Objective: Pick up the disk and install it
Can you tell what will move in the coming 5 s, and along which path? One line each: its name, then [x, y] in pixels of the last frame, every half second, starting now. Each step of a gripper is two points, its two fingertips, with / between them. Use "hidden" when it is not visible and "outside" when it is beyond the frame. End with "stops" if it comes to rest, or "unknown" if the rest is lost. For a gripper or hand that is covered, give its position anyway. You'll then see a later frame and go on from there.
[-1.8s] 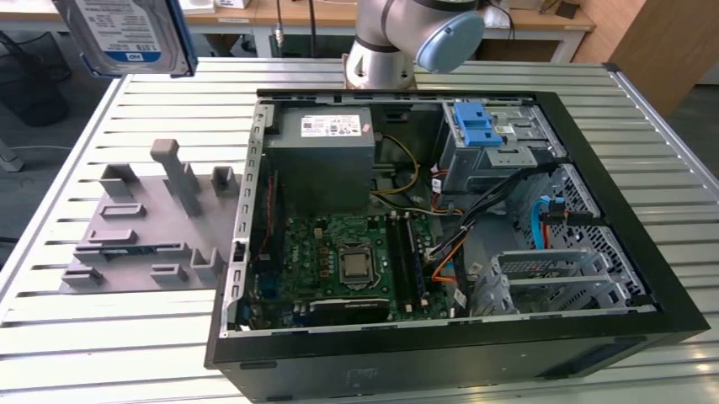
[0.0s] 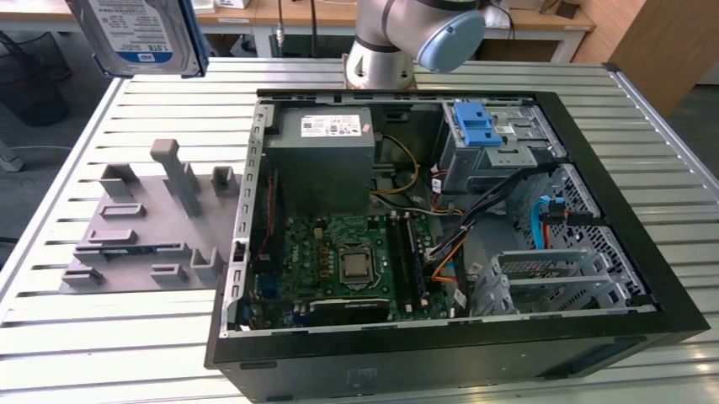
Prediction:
hard disk in blue caddy: [133, 9] [135, 12] [138, 16] [142, 17] [148, 17] [156, 17] [164, 17] [171, 17] [179, 17] [187, 17] [196, 17]

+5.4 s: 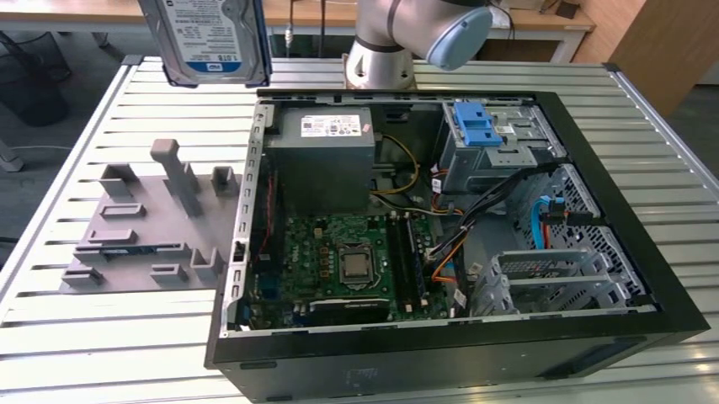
hard disk in blue caddy: [203, 17] [213, 17] [221, 17] [229, 17] [243, 17] [262, 17] [269, 24] [275, 32] [282, 39] [307, 43] [329, 47]
gripper: outside outside outside outside outside outside outside outside/[220, 7] outside/[243, 14] [272, 4]/[270, 19] [298, 9]/[297, 24]

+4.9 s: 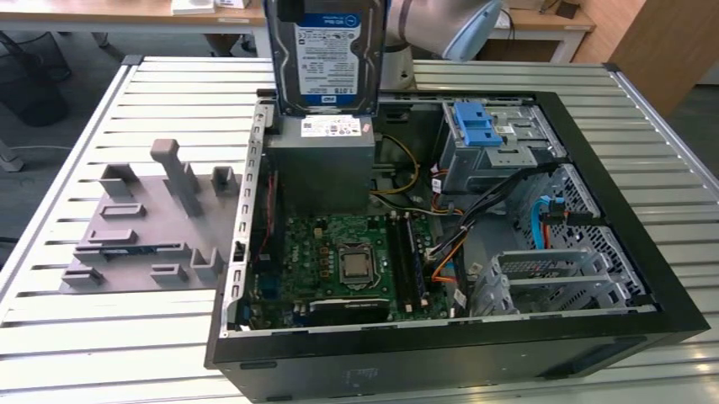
hard disk in blue caddy: [327, 46] [335, 53] [343, 60] [351, 68] [359, 75] [381, 78] [403, 80] [410, 89] [411, 98] stops
gripper: [293, 8]/[292, 23] [317, 13]/[317, 28] [322, 22]/[323, 38] [323, 35]/[323, 51] [325, 42]/[324, 58] [346, 44]/[347, 60] [370, 46]/[372, 63] [374, 58]/[376, 75] [374, 63]/[377, 81] stops

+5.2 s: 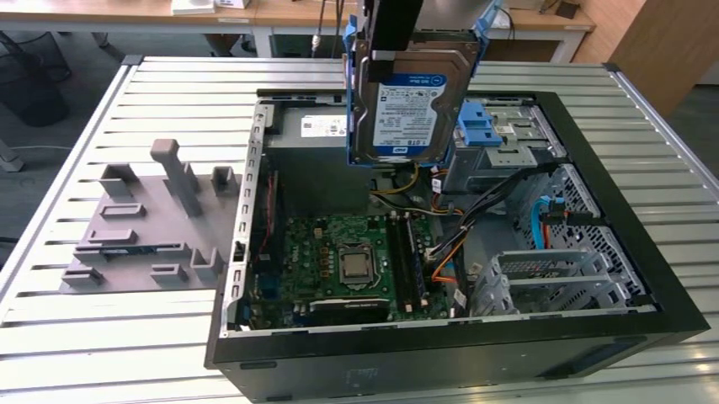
hard disk in blue caddy: [411, 98] [411, 98] [417, 98] [427, 100] [430, 112] [434, 123] [437, 135] [440, 147] [446, 156] [462, 160] [472, 166]
gripper: [374, 64]/[377, 81] [374, 64]/[377, 81] [382, 64]/[385, 82] [390, 66]/[393, 83] [392, 72]/[395, 90] [394, 87]/[398, 107] [397, 100]/[401, 121] [399, 110]/[403, 132] [402, 119]/[406, 142] [423, 122]/[428, 145] [433, 125]/[439, 148]

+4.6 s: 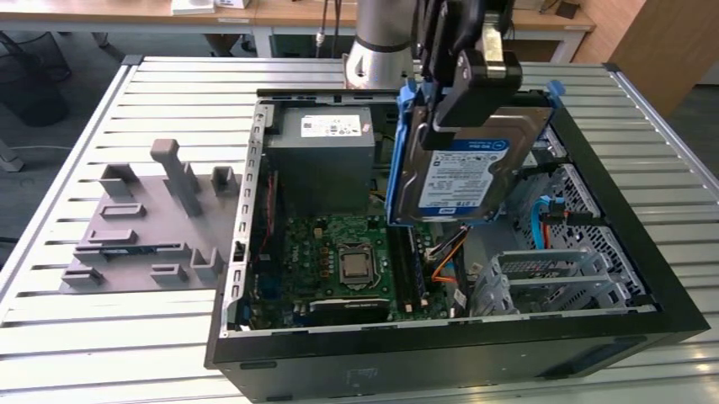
hard disk in blue caddy: [467, 160] [473, 167] [478, 175] [482, 186] [496, 191] [505, 193] [510, 193] [514, 193] stops
gripper: [428, 123]/[433, 146] [433, 126]/[439, 149] [436, 137]/[442, 162] [440, 149]/[446, 174] [451, 154]/[458, 180] [470, 155]/[478, 181] [470, 155]/[479, 181] [477, 155]/[486, 181] stops

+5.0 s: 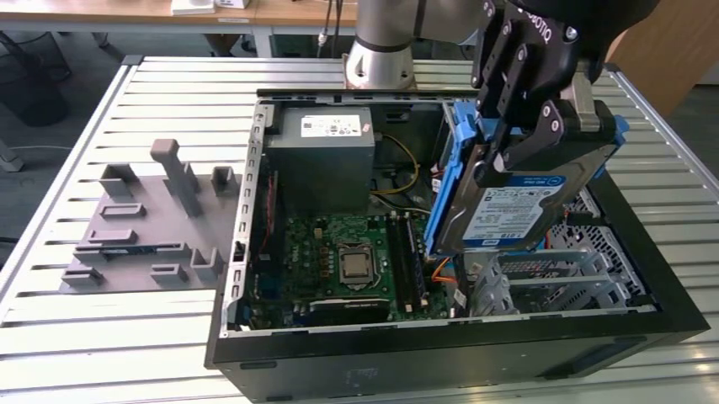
hard disk in blue caddy: [518, 193] [519, 194] [522, 195] [527, 197] [533, 200] [538, 203] [547, 204] [558, 204] [568, 204] [577, 204] [586, 204]
gripper: [478, 155]/[487, 181] [478, 155]/[487, 181] [479, 158]/[488, 184] [484, 159]/[494, 185] [493, 161]/[503, 187] [496, 165]/[506, 192] [507, 166]/[518, 193] [519, 167]/[531, 193] [533, 167]/[545, 193] [543, 167]/[556, 194] [549, 168]/[562, 194]

